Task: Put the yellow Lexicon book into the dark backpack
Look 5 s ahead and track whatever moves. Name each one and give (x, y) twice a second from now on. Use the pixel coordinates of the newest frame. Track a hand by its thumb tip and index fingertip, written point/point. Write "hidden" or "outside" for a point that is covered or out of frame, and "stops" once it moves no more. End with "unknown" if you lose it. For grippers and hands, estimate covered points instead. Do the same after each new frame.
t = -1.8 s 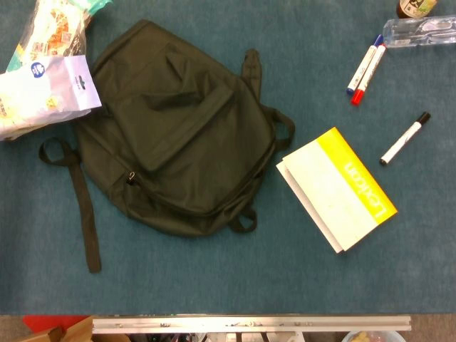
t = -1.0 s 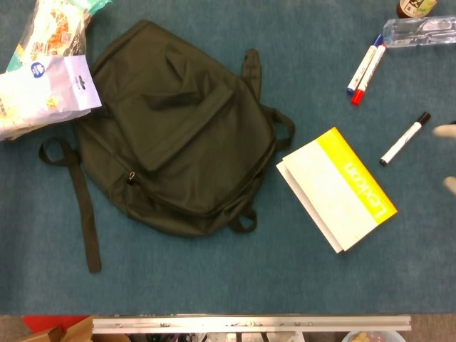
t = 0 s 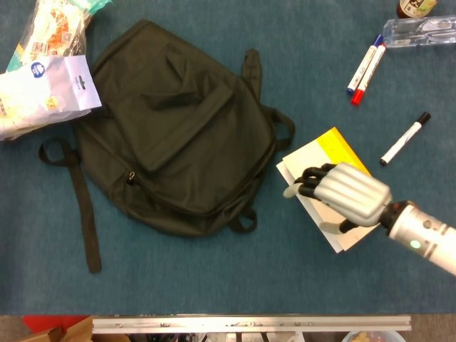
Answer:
yellow and white Lexicon book: (336, 190) (336, 190) (361, 179) (386, 167) (390, 165) (390, 165) (390, 165) (389, 164) (383, 159) (375, 152) (372, 150)
black-capped marker: (405, 138) (405, 138) (419, 141) hidden hidden hidden (455, 167) stops
right robot hand: (321, 226)/(284, 195) (300, 232)/(265, 205) (319, 199)/(290, 166) (350, 169)/(326, 128) (415, 192)/(385, 150) (431, 199)/(395, 158) (421, 203)/(377, 162) (416, 206)/(369, 164) (404, 203)/(358, 161) (366, 192)/(324, 148) (387, 180)/(348, 131)

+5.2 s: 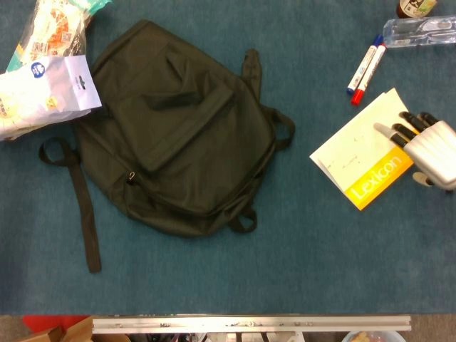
yellow and white Lexicon book: (372, 150) (372, 150) (372, 150) (372, 150) (368, 148) (348, 140) (329, 133) (323, 127) (332, 116) (359, 83) (400, 57)
blue-capped marker: (364, 65) (364, 65) (364, 65) (364, 65) (363, 64) (356, 58) (340, 49) (336, 46) stops
red-capped marker: (368, 74) (368, 74) (368, 74) (368, 74) (367, 73) (361, 69) (349, 59) (346, 56) stops
left robot hand: outside outside outside outside outside outside outside outside outside (7, 187)/(14, 130) (73, 189)/(100, 145)
right robot hand: (413, 176)/(375, 125) (418, 166)/(379, 116) (416, 164)/(375, 114) (416, 162)/(374, 113) (411, 159)/(370, 113) (393, 144)/(360, 106) (373, 132)/(352, 108) (363, 123)/(356, 111) (373, 116)/(369, 104) (395, 104)/(393, 90) (446, 90)/(446, 77)

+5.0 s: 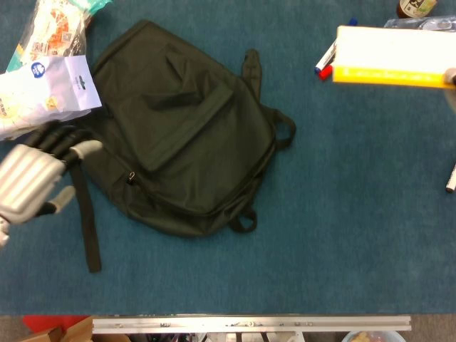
yellow and white Lexicon book: (400, 57) (426, 47) (430, 49) (440, 45) (446, 41) (449, 36) (450, 36) (404, 91) (361, 124) (291, 147) (239, 145)
left robot hand: (73, 189)/(100, 145) (134, 214)/(174, 180) (154, 213)/(194, 175) (174, 206)/(212, 164) (187, 194)/(216, 159) (186, 183)/(200, 171) (186, 177)/(193, 174) (157, 152)/(164, 145) (146, 140)/(150, 133) (140, 134)/(143, 126) (133, 130)/(135, 122)
right robot hand: (446, 90)/(446, 77) outside outside outside outside outside outside outside (405, 152)/(403, 139) (329, 166)/(321, 155) (269, 163)/(259, 153)

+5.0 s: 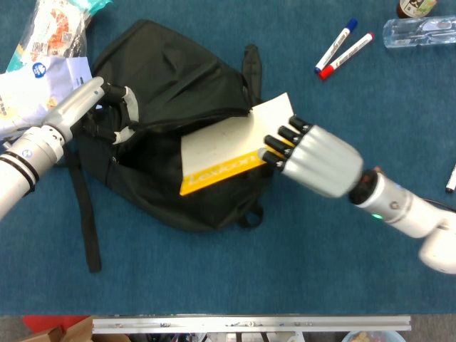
yellow and white Lexicon book: (239, 145) (211, 145) (210, 142) (215, 146) (204, 142) (193, 143) (190, 136) (190, 135) (191, 133) (197, 143) (191, 141)
left robot hand: (133, 130)/(135, 122) (126, 129)/(128, 121) (122, 132)/(124, 124) (117, 137)/(120, 129) (115, 140)/(118, 132) (115, 141)/(119, 133) (113, 141)/(116, 133) (110, 142)/(113, 134) (109, 143)/(113, 135) (107, 145)/(110, 136) (106, 145)/(110, 138)
right robot hand: (269, 163)/(259, 153) (243, 161)/(232, 151) (237, 163)/(227, 153) (241, 174)/(230, 166) (222, 178)/(211, 170) (207, 178)/(195, 173) (199, 169)/(187, 162) (195, 165)/(182, 156) (204, 160)/(190, 148) (219, 165)/(205, 145) (217, 165)/(198, 142)

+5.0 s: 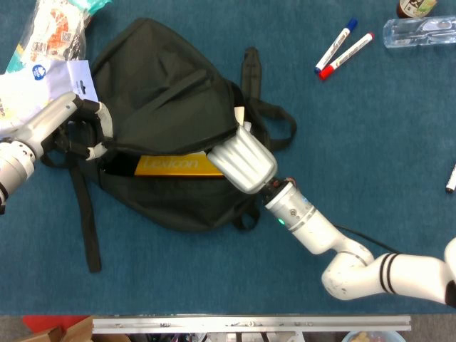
yellow and white Lexicon book: (191, 141) (190, 142) (192, 150) (192, 150) (188, 148) (178, 143) (177, 144) (177, 145) hidden hidden hidden
left robot hand: (106, 145)/(110, 138) (105, 146)/(108, 139) (105, 148)/(109, 140) (105, 148)/(108, 141) (105, 149)/(108, 141) (104, 150)/(108, 142) (105, 153)/(109, 145) (112, 161)/(121, 132) (97, 161)/(108, 103) (44, 157)/(48, 105) (1, 155)/(0, 107)
right robot hand: (217, 165)/(198, 142) (236, 173)/(210, 140) (251, 175)/(230, 146) (246, 168)/(227, 145) (233, 165)/(214, 144) (230, 161)/(209, 141) (262, 166)/(241, 144) (318, 164)/(303, 144) (346, 159)/(341, 143) outside outside

